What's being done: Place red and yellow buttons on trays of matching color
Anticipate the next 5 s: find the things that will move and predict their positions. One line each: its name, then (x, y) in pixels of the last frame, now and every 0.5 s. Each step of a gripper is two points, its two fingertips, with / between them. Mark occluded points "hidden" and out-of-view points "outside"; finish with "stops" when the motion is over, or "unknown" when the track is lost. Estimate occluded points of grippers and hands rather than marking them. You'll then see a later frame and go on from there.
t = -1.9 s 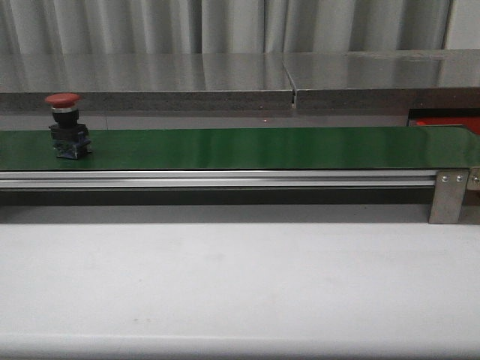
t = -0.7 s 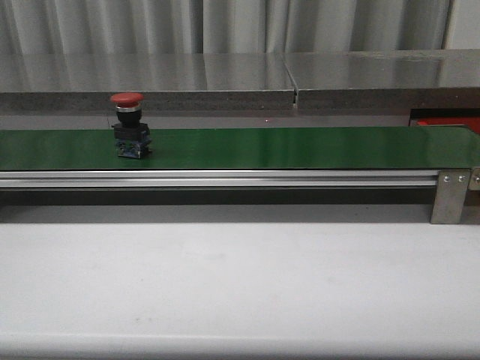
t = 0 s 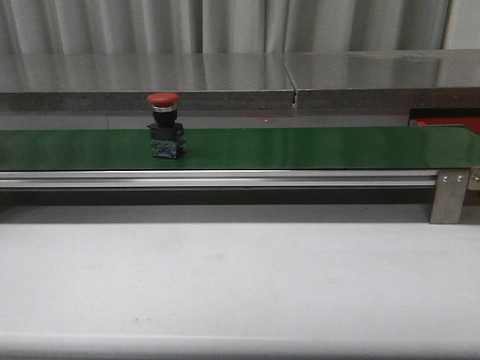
red push button: (167, 125) (192, 125) (217, 125) (242, 125) (267, 125) (292, 124) (319, 124) (346, 124) (388, 106) (433, 83) (478, 60)
yellow push button: hidden hidden hidden hidden hidden (33, 124) (58, 124) (83, 124) (110, 124) (137, 124) (164, 124)
robot's right gripper: outside outside outside outside outside outside outside outside (385, 93)/(432, 99) (368, 110)/(391, 113) (467, 40)/outside

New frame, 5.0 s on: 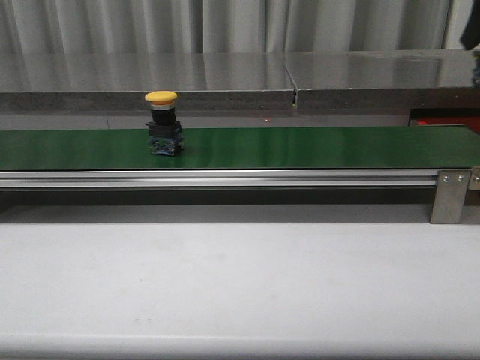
yellow push button: (164, 124) (190, 123) (215, 123) (240, 123) (265, 123) (291, 123) (321, 122) (347, 121) (377, 114) (395, 110) hidden
robot's right gripper: (467, 40)/outside outside outside outside outside outside (401, 60)/(440, 67) (349, 85)/(386, 89) (344, 111)/(367, 113) (419, 52)/(441, 58) outside

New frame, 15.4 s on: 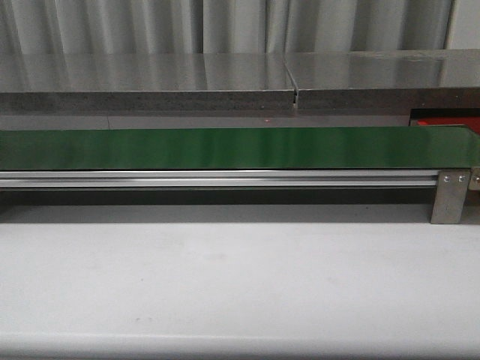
yellow push button with tab: hidden (1, 135) (11, 129) (27, 123) (50, 123) (73, 122) (98, 122) (121, 122) (144, 121) (168, 121) (192, 121)

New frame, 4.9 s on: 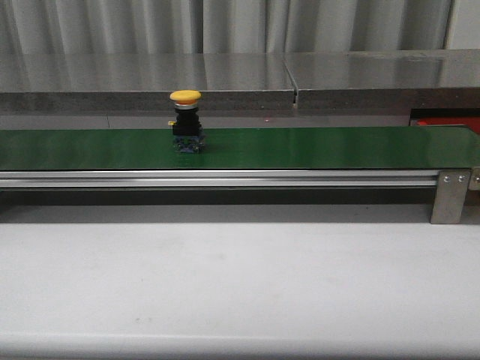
yellow push button with tab: (187, 121) (211, 121) (235, 121) (260, 121) (283, 121) (308, 120) (332, 120) (358, 119) (400, 105) hidden hidden
red push button: hidden hidden (1, 134) (11, 125) (32, 124) (56, 124) (79, 123) (104, 123) (129, 123) (154, 123) (180, 123)
robot's right gripper: outside outside outside outside outside outside (403, 58)/(448, 70) (340, 93)/(378, 101) (349, 104)/(368, 109) outside outside

